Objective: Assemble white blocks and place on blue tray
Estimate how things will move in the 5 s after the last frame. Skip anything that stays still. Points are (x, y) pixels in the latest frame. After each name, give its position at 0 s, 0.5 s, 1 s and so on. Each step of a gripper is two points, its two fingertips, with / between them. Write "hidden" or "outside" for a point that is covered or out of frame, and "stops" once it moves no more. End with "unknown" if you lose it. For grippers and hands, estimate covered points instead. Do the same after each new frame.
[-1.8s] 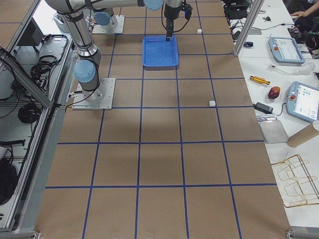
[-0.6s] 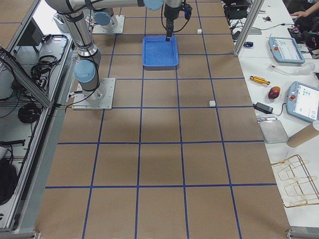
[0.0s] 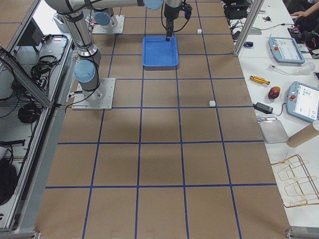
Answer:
white block: (199, 31) (199, 31) (199, 31) (199, 31) (199, 31) (199, 31) hidden hidden hidden (179, 19) (175, 22)
robot's left gripper: outside outside/(188, 5) (197, 14)/(197, 20) (199, 24)/(200, 30) (199, 28)/(199, 34) (200, 28)/(200, 34) (200, 30)/(200, 32) (200, 26)/(201, 28) (193, 20)/(193, 22) (183, 20)/(183, 23) (175, 20)/(175, 22)
robot's right gripper: (167, 31)/(167, 41) (168, 32)/(168, 41) (168, 31)/(168, 41) (168, 31)/(168, 41) (168, 33)/(170, 43) (170, 42)/(176, 52) (177, 52)/(187, 62) (180, 60)/(193, 68) (188, 77)/(203, 81) (193, 90)/(208, 91) (198, 97)/(213, 98)

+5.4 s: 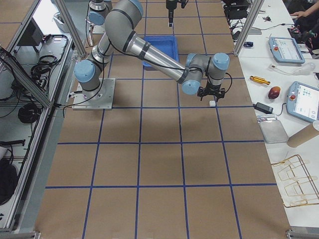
white block: (170, 24) (166, 31) (162, 38) (160, 42) (159, 46) hidden hidden hidden hidden (159, 50) (159, 50)
white block: (212, 104) (212, 104) (212, 104) (212, 104) (212, 104) (210, 99) (208, 94) (205, 88) (199, 81) (193, 74) (187, 68)
robot's left gripper: (171, 24)/(171, 27) (165, 32)/(165, 34) (162, 37)/(162, 40) (161, 42)/(161, 45) (160, 45)/(160, 48) (159, 46)/(159, 49) (159, 46)/(159, 49) (160, 47)/(160, 50) (160, 47)/(160, 51) (160, 42)/(160, 49) (162, 39)/(161, 45)
robot's right gripper: (202, 100)/(216, 101) (203, 101)/(217, 102) (206, 104)/(220, 104) (205, 102)/(218, 103) (205, 103)/(217, 104) (208, 105)/(214, 106) (207, 102)/(212, 102) (202, 90)/(208, 90) (197, 80)/(202, 81) (191, 74)/(196, 75) (183, 68)/(188, 70)

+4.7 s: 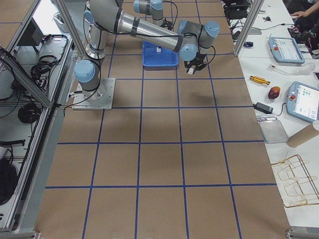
white block: (190, 71) (184, 65) (178, 59) (173, 56) (168, 52) (166, 50) (164, 50) (163, 51) (162, 52) stops
robot's left gripper: (161, 41)/(160, 48) (162, 37)/(160, 43) (161, 33)/(159, 37) (162, 32)/(161, 36) (163, 31)/(162, 34) (164, 30)/(163, 33) (163, 31)/(162, 33) (163, 29)/(162, 32) stops
robot's right gripper: (187, 72)/(192, 73) (181, 66)/(186, 67) (175, 60)/(180, 61) (169, 57)/(174, 57) (165, 54)/(170, 54) (163, 52)/(168, 52) (161, 52)/(166, 52) (161, 53)/(165, 53) (159, 54)/(164, 54) stops

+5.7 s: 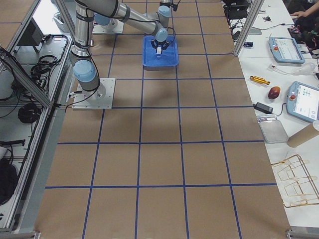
robot's left gripper: (163, 28)/(162, 30) (162, 27)/(162, 29) (162, 27)/(161, 29) (162, 27)/(161, 29) (164, 23)/(163, 25) (168, 2)/(168, 5) outside outside stops
robot's right gripper: (156, 53)/(161, 53) (156, 53)/(161, 53) (156, 53)/(161, 53) (155, 52)/(162, 53) (156, 51)/(165, 53) (159, 49)/(170, 52) (166, 43)/(173, 50) (169, 40)/(171, 50) (166, 37)/(164, 47) (163, 35)/(161, 45) (163, 35)/(161, 45)

